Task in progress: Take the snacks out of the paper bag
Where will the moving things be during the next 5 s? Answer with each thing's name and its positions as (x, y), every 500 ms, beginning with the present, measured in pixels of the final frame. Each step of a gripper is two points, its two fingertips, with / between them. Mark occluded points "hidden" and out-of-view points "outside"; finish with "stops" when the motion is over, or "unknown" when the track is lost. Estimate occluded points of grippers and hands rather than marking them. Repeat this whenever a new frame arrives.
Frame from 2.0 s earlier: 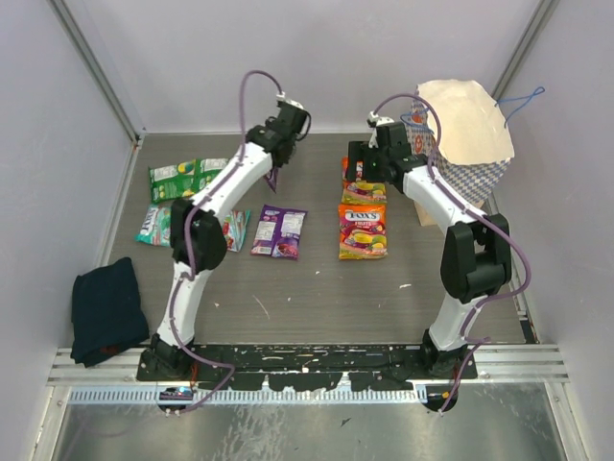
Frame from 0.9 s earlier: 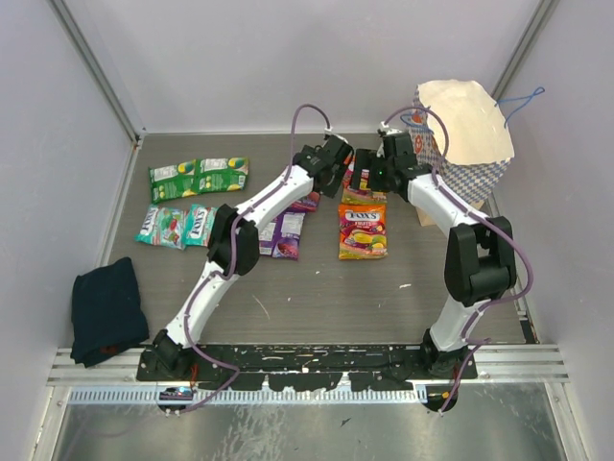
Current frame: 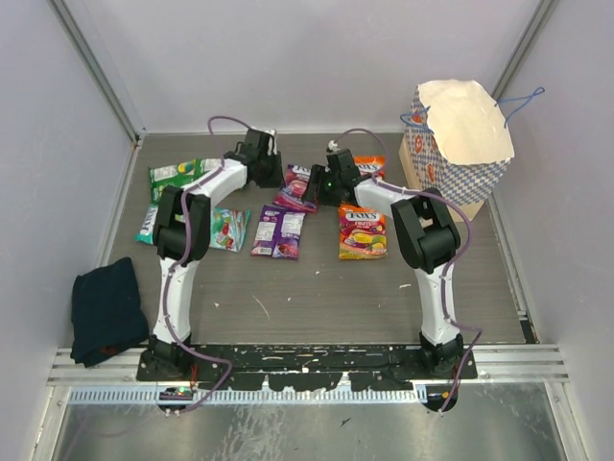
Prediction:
purple candy bag: (299, 188) (297, 176) stops
purple candy bag: (279, 232) (279, 232) (279, 232) (279, 232) (280, 233) (288, 232) (303, 229) (315, 227) (319, 223) (317, 220) (300, 224)
robot's left gripper: (278, 185)/(284, 184) (277, 178)/(281, 178) (234, 171)/(264, 166) (237, 214)/(258, 210) (252, 224)/(267, 223) (248, 222)/(267, 221) (222, 197)/(244, 189) (218, 202)/(238, 192) (215, 200)/(235, 190) (210, 199)/(230, 189) (202, 199)/(223, 187)
robot's right gripper: (304, 198)/(320, 201) (301, 182)/(316, 185) (298, 177)/(325, 179) (289, 247)/(310, 247) (290, 245)/(294, 245) (306, 234)/(306, 234) (319, 225)/(319, 225) (320, 216)/(320, 215) (323, 220)/(324, 220) (321, 215)/(322, 215) (289, 234)/(303, 216)

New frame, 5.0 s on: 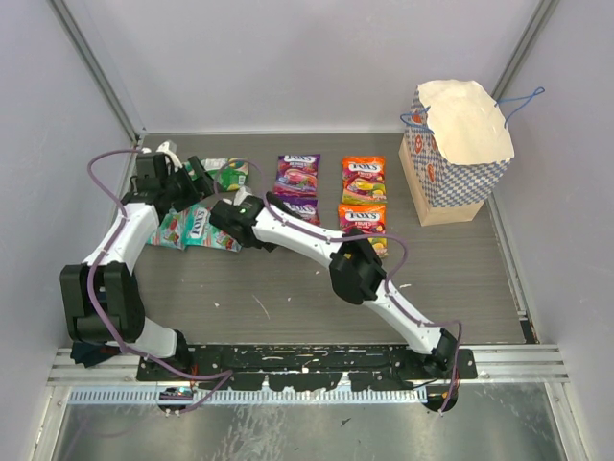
robot's left gripper: (201, 200)/(222, 187) (191, 203)/(215, 190) (181, 222)/(205, 210) (165, 234)/(189, 223) (155, 242)/(178, 227) (147, 185)/(169, 168) (183, 182)/(198, 172) (191, 172)/(201, 166) (193, 173)/(203, 168) (195, 165)/(204, 160) (204, 166)/(205, 165)
robot's right gripper: (284, 236)/(300, 217) (262, 208)/(280, 199) (275, 224)/(292, 218) (227, 234)/(249, 221) (230, 239)/(251, 224) (248, 198)/(271, 190) (250, 176)/(268, 178) (246, 181)/(263, 183) (246, 182)/(260, 184) (239, 186)/(254, 188) (238, 184)/(250, 187)

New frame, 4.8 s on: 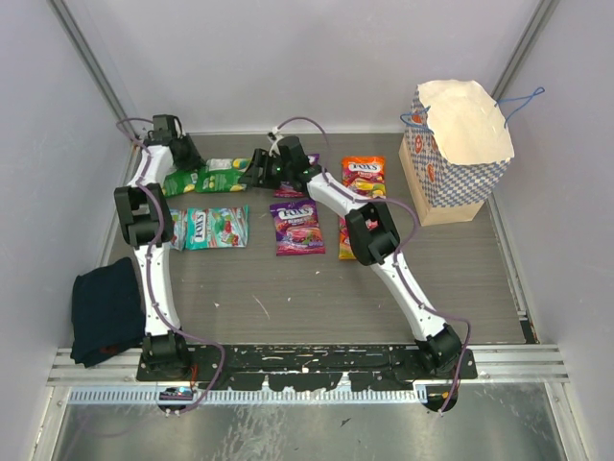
green candy bag: (224, 176) (225, 176) (229, 179) (226, 181) (227, 182) (230, 184) (232, 184) (233, 185) (236, 186) (238, 189) (237, 174)
robot's left gripper: (201, 166)/(205, 164) (207, 166)/(208, 166) (202, 159)/(203, 159) (190, 161)/(207, 154) (199, 167)/(208, 163) (201, 174)/(213, 167) (207, 179)/(219, 172) (218, 179)/(226, 172) (227, 177)/(228, 176) (229, 176)/(230, 175) (229, 156)/(229, 156)
robot's right gripper: (238, 183)/(252, 186) (238, 186)/(251, 189) (246, 180)/(255, 183) (247, 187)/(247, 187) (250, 192)/(250, 192) (254, 189)/(254, 189) (252, 184)/(252, 184) (254, 193)/(254, 193) (253, 194)/(255, 194) (255, 184)/(269, 188) (251, 176)/(259, 179)

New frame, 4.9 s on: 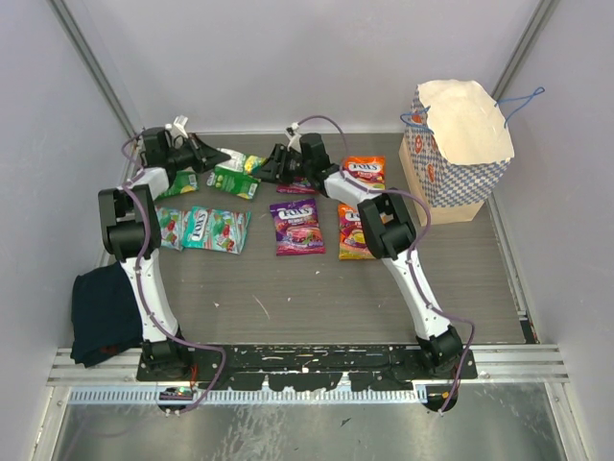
green candy bag: (237, 174) (235, 171) (239, 170) (238, 172) (237, 166) (239, 169) (237, 174) (235, 190) stops
robot's left gripper: (229, 158)/(229, 157) (228, 155)/(228, 155) (227, 154)/(227, 154) (226, 157)/(227, 157) (226, 153)/(227, 153) (228, 155)/(230, 157) (218, 155)/(239, 174) (205, 139)/(231, 159) (185, 132)/(213, 136) (211, 190)/(239, 191) (219, 193)/(247, 195)
robot's right gripper: (253, 177)/(261, 180) (252, 174)/(252, 174) (258, 168)/(258, 168) (255, 175)/(255, 175) (252, 171)/(252, 171) (253, 176)/(253, 176) (257, 190)/(257, 178) (258, 202)/(259, 171) (249, 137)/(273, 116) (284, 199)/(313, 192) (282, 210)/(312, 202)

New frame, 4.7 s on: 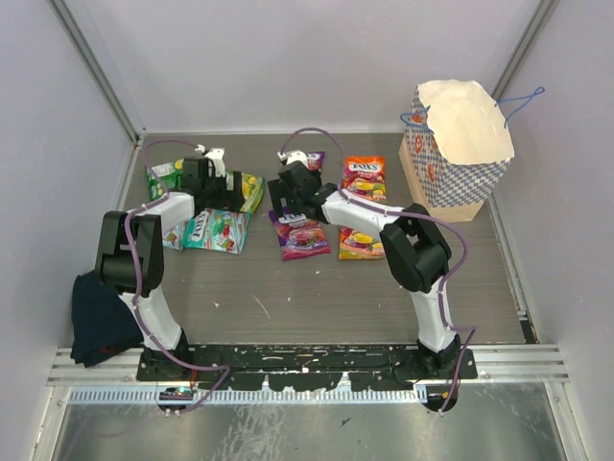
green candy bag: (235, 191) (235, 191) (236, 190) (236, 181) (232, 177) stops
green candy bag: (173, 179) (173, 179) (173, 179) (173, 179) (173, 179) (173, 179) (173, 179) (173, 179) (173, 179) (174, 179) (171, 165)
robot's left gripper: (216, 198)/(244, 200) (219, 196)/(246, 198) (220, 198)/(247, 200) (221, 189)/(249, 188) (216, 186)/(245, 182) (168, 157)/(197, 147) (158, 170)/(181, 157) (141, 175)/(165, 166) (136, 175)/(153, 165) (149, 172)/(157, 166) (158, 166)/(159, 166)
robot's right gripper: (281, 207)/(311, 199) (287, 214)/(316, 206) (291, 225)/(320, 217) (287, 231)/(317, 224) (300, 227)/(330, 227) (303, 212)/(335, 213) (304, 221)/(336, 220) (302, 229)/(333, 226) (304, 233)/(334, 228) stops

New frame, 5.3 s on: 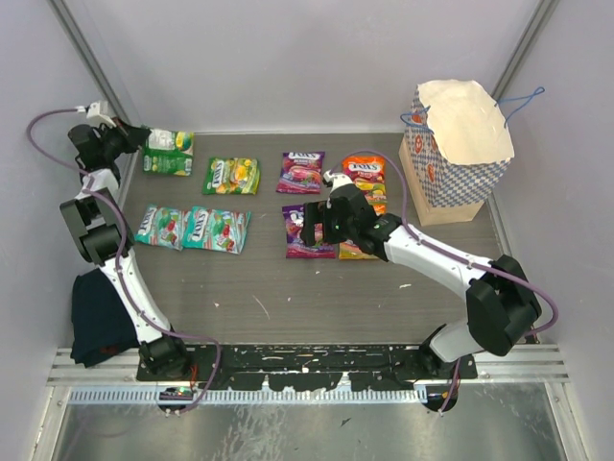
green candy bag: (168, 152) (159, 143) (176, 152) (180, 165) (177, 176) (177, 179) stops
robot's left gripper: (148, 131)/(148, 130) (153, 127)/(153, 127) (163, 135)/(164, 135) (177, 163)/(178, 163) (172, 180)/(192, 194) (158, 148)/(189, 164) (118, 126)/(152, 113) (137, 149)/(167, 134) (156, 162)/(181, 147) (168, 183)/(186, 162) (170, 188)/(183, 165)
robot's right gripper: (302, 236)/(332, 230) (300, 236)/(329, 230) (299, 239)/(328, 233) (297, 243)/(326, 237) (300, 247)/(328, 241) (300, 248)/(327, 242) (300, 249)/(328, 243) (300, 249)/(328, 244) (303, 253)/(331, 247) stops

